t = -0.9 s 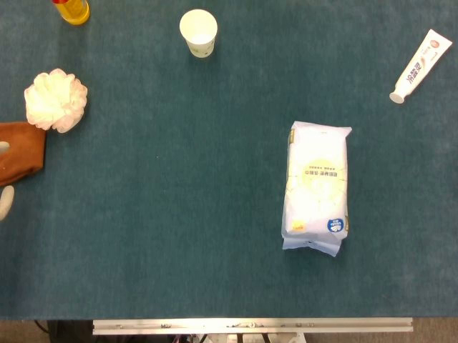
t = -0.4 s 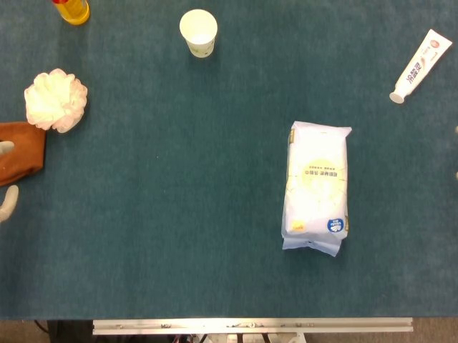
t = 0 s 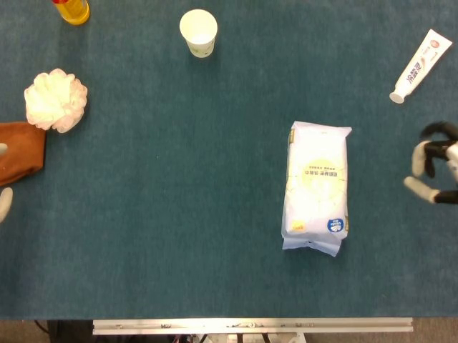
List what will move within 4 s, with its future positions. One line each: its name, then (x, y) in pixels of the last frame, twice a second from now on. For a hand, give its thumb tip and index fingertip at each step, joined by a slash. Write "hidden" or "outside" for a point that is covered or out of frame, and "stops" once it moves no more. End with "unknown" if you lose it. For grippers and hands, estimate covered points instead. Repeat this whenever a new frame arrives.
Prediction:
right robot hand: (406, 181)/(417, 172) (335, 187)/(374, 190) (307, 189)/(342, 190) (301, 197)/(333, 197) (296, 202)/(328, 201) (293, 204)/(324, 204) (309, 187)/(342, 192) (377, 156)/(401, 163) outside

